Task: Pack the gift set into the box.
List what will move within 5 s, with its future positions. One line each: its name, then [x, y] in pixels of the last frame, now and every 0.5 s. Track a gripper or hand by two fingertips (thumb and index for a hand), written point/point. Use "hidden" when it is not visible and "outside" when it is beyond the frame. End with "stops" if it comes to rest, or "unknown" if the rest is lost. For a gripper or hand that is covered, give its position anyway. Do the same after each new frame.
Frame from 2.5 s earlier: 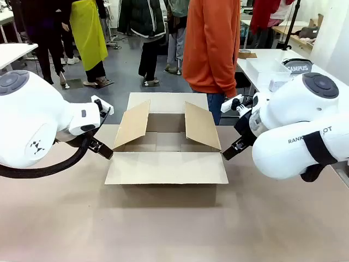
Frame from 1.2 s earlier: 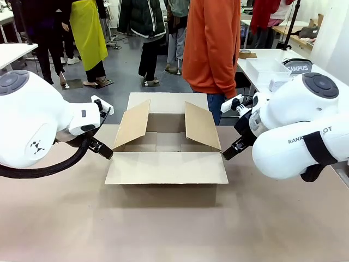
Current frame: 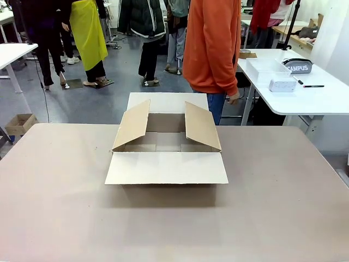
small white box: [282, 85] [282, 85] [282, 85] [279, 79] [274, 67] [270, 73] hidden hidden hidden hidden hidden
hand on the left: [238, 100]/[232, 104] [268, 75]/[263, 79] [292, 83]/[299, 85] [287, 76]/[292, 81] [281, 60]/[284, 65] [280, 63]/[284, 66] outside outside [279, 57]/[284, 62] outside outside
robot's left gripper: outside outside outside [50, 86]/[33, 104] [71, 88]/[52, 103] [84, 88]/[62, 104] [128, 93]/[102, 103] [149, 99]/[123, 108] [160, 121]/[134, 127] [155, 122]/[128, 126] [153, 121]/[127, 119]
robot's right gripper: outside outside outside [291, 110]/[277, 105] [265, 112]/[247, 110] [256, 113]/[239, 109] [222, 123]/[200, 121] [216, 133]/[193, 134] stops

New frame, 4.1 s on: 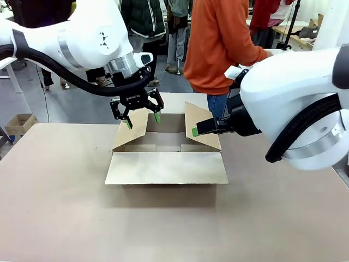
hand on the left: [279, 57]/[284, 62] outside outside outside outside [290, 54]/[294, 59] outside [275, 58]/[280, 64] outside outside outside
robot's left gripper: [160, 121]/[134, 127] [152, 122]/[125, 125] [155, 123]/[129, 121] [154, 127]/[129, 124] [138, 116]/[112, 113] [116, 118]/[89, 118] [103, 125]/[79, 132] stops
robot's right gripper: [217, 132]/[194, 132] [217, 132]/[194, 132] [217, 132]/[194, 132] [217, 132]/[194, 132] [217, 132]/[194, 132] [217, 132]/[194, 132] [217, 132]/[194, 132] [217, 132]/[194, 132] [216, 149]/[192, 151] [226, 119]/[197, 123] [220, 116]/[191, 121]

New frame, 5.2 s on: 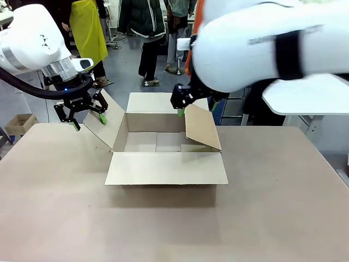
white plastic basket: hidden [268, 70] hidden hidden [260, 64] [240, 70] [240, 77] [235, 74] [213, 70] [181, 89] [167, 113]
grey CAMPUS pencil case: hidden hidden hidden hidden hidden [244, 64] [244, 71] [239, 70] [218, 65] [187, 84] [174, 109]
small white box: hidden [269, 75] hidden hidden [258, 65] [234, 71] [228, 77] [218, 74] [192, 66] [156, 83] [141, 108]
hand on the left: outside outside outside outside [251, 62]/[251, 67] [227, 59]/[230, 68] [222, 65]/[224, 75] [210, 60]/[212, 71] [185, 52]/[181, 63] [148, 70]/[141, 77] [141, 82]/[136, 88]
hand on the right: outside outside outside outside outside [250, 54]/[256, 57] [252, 60]/[259, 63] [254, 59]/[260, 62] [243, 58]/[248, 63] [218, 77]/[223, 84] [203, 84]/[203, 93]
robot's right gripper: [210, 109]/[181, 114] [196, 111]/[171, 118] [200, 117]/[178, 124] [213, 114]/[190, 120] [232, 110]/[206, 113] [266, 119]/[239, 115] [266, 124]/[240, 119] stops

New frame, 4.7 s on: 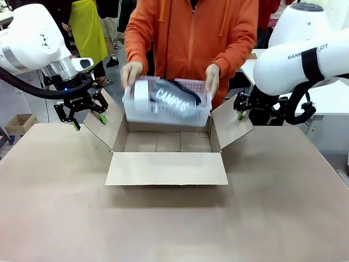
white plastic basket: [167, 102] [167, 121] [166, 139] [166, 139] [166, 139] [166, 139] [166, 139] [166, 139] [166, 139] hidden hidden
grey CAMPUS pencil case: [174, 97] [173, 117] [172, 138] [172, 138] [172, 138] [172, 138] [172, 138] [172, 138] [172, 138] hidden hidden
small white box: [141, 96] [141, 117] [140, 139] [140, 139] [140, 139] [140, 139] [140, 139] hidden hidden hidden hidden
hand on the left: [132, 83]/[125, 88] [147, 81]/[144, 87] [162, 80]/[164, 87] outside outside outside [94, 89]/[104, 98] [99, 108]/[106, 118] [105, 131]/[109, 143] [129, 137]/[123, 161] [133, 137]/[123, 149]
hand on the right: [208, 90]/[212, 97] [200, 80]/[197, 90] [193, 70]/[182, 83] [199, 86]/[194, 97] [206, 103]/[206, 110] [213, 111]/[217, 119] [223, 89]/[226, 110] [217, 94]/[225, 112] [208, 107]/[221, 118] [202, 114]/[212, 116] [169, 116]/[178, 120]
robot's left gripper: [105, 123]/[80, 130] [105, 123]/[80, 130] [105, 123]/[80, 130] [105, 122]/[81, 129] [51, 95]/[48, 116] [26, 100]/[37, 124] [28, 96]/[37, 120] stops
robot's right gripper: [266, 122]/[240, 117] [266, 122]/[240, 117] [266, 122]/[240, 117] [264, 116]/[239, 110] [307, 104]/[301, 79] [313, 111]/[313, 84] stops

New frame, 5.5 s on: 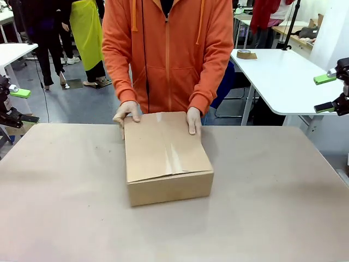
hand on the left: [139, 121]/[116, 120] [146, 120]/[126, 120] [147, 120]/[129, 129] [147, 120]/[128, 129] [147, 120]/[128, 129] [147, 120]/[129, 129] [147, 120]/[129, 129] [147, 120]/[129, 129] [147, 120]/[129, 129] [147, 120]/[129, 129] [150, 118]/[135, 127]
hand on the right: [193, 134]/[200, 139] [195, 134]/[203, 146] [188, 122]/[200, 134] [189, 122]/[200, 133] [189, 122]/[200, 132] [188, 122]/[199, 132] [188, 122]/[199, 132] [188, 122]/[199, 132] [188, 122]/[199, 132] [188, 122]/[199, 132] [189, 120]/[198, 129]
robot's left gripper: [28, 97]/[37, 121] [28, 97]/[37, 121] [58, 95]/[64, 116] [123, 128]/[117, 132] [123, 129]/[117, 131] [139, 132]/[142, 116] [144, 149]/[153, 127] [145, 143]/[151, 126] [147, 150]/[153, 133] stops
robot's right gripper: [315, 109]/[313, 83] [315, 109]/[313, 83] [273, 98]/[269, 80] [193, 132]/[187, 134] [189, 125]/[185, 128] [173, 104]/[172, 119] [174, 132]/[176, 147] [174, 135]/[176, 149] [177, 133]/[178, 147] stops

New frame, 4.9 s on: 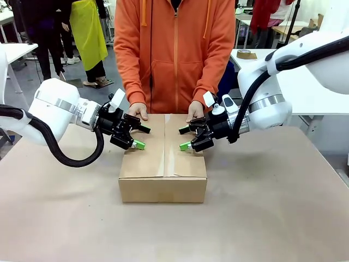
brown tape roll: [244, 54] [244, 54] [246, 53] [248, 52] [248, 53] [200, 67] [183, 79] [177, 83] [170, 89] [168, 93] [168, 95]
hand on the left: [147, 120]/[129, 129] [162, 113]/[156, 116] [183, 104]/[178, 108] [203, 95]/[199, 99] [225, 71]/[225, 78] [199, 59]/[197, 64] [173, 54]/[170, 59] [168, 60]/[165, 66] [168, 152]/[162, 158] [167, 189]/[161, 194] [172, 189]/[164, 195]
hand on the right: [188, 122]/[199, 132] [190, 114]/[196, 117] [211, 88]/[217, 91] [231, 63]/[237, 64] [245, 47]/[255, 48] [202, 55]/[206, 65] [184, 64]/[188, 74] [177, 67]/[182, 78] [168, 76]/[175, 86] [166, 86]/[174, 94] [166, 90]/[174, 97]

